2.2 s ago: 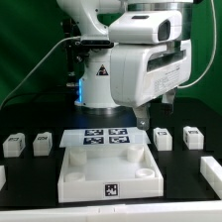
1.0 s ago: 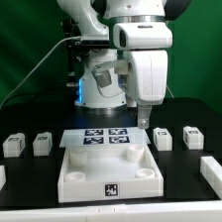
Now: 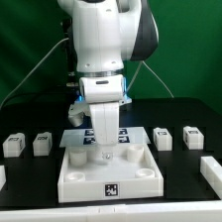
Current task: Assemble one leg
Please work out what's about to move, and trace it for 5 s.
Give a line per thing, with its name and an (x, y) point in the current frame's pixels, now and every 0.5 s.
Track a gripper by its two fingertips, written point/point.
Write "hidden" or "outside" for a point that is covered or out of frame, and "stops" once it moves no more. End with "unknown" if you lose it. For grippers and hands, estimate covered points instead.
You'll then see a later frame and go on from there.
white square tabletop: (109, 172) (108, 173) (107, 173) (106, 173) (160, 184) (168, 186) stops
gripper: (106, 159)/(103, 147) (107, 157)/(107, 152) (107, 155)/(107, 154) (107, 155)/(107, 154) (151, 165)/(151, 164) (157, 167)/(157, 165) (159, 174)/(154, 159) (159, 174)/(153, 159) (169, 143)/(175, 133) (192, 133)/(220, 127) (188, 135)/(218, 130)

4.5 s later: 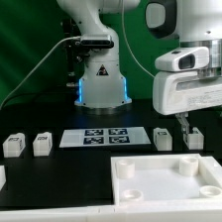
white table leg with tags: (193, 138) (193, 138) (193, 138) (193, 138) (193, 138) (193, 137) (194, 137) (197, 122) (197, 98) (198, 98) (203, 115)
gripper: (192, 133)/(220, 127) (188, 135)/(218, 130) (185, 134)/(214, 132) (185, 136)/(214, 137) (183, 139)/(210, 140) (185, 140)/(204, 140) (188, 140)/(200, 140) (192, 133)/(206, 133) (185, 93)/(203, 92) (201, 86)/(219, 83) (217, 100)/outside

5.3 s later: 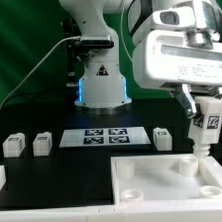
white table leg with tags: (205, 125) (199, 135) (210, 153) (220, 159) (215, 154) (211, 154) (216, 158) (220, 162) (219, 161) (215, 162) (215, 162)
gripper: (200, 117)/(215, 117) (189, 128)/(206, 129) (207, 148)/outside outside outside (195, 149)/(212, 147) (207, 152)/outside (218, 155)/outside (213, 155)/outside (208, 156)/outside (206, 156)/(220, 153)

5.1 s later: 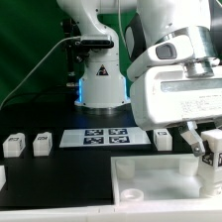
white table leg with tags: (215, 162) (217, 161) (212, 161) (214, 163) (214, 168) (215, 171) stops
gripper: (207, 156)/outside (210, 154)/outside (202, 155)/(218, 152) (207, 156)/(220, 153) (205, 164)/(220, 161) (207, 170)/outside (200, 172)/outside (200, 173)/outside (202, 149)/outside (202, 149)/outside (199, 150)/outside

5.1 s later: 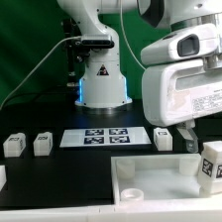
white square tabletop: (168, 186) (168, 186) (169, 184) (169, 185) (169, 185) (169, 186) (167, 181) (167, 181) (167, 181) (167, 181) (168, 183)
white table leg with tags: (214, 171) (214, 171) (216, 170) (213, 170) (210, 170) (207, 170) (209, 168) (208, 168) (209, 167) (209, 168) (209, 170)
gripper: (200, 150)/outside (203, 163)/outside (206, 170)/outside (203, 170)/(220, 164) (200, 169)/(220, 169) (207, 167)/(220, 170) (217, 165)/outside (194, 152)/outside (188, 166)/outside (196, 162)/(218, 162) (199, 163)/(216, 168)

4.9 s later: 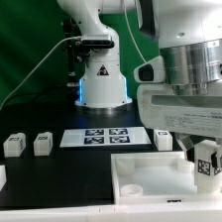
white table leg with tags: (208, 169) (213, 173) (212, 173) (212, 173) (212, 173) (212, 173) (214, 174) (211, 174) stops
gripper: (196, 163)/(216, 167) (212, 164)/(213, 171) (206, 159)/outside (186, 167)/outside (202, 166)/outside (210, 164)/outside (220, 165)/(220, 174) (208, 158)/outside (184, 165)/outside (195, 170)/outside (202, 167)/(220, 172)

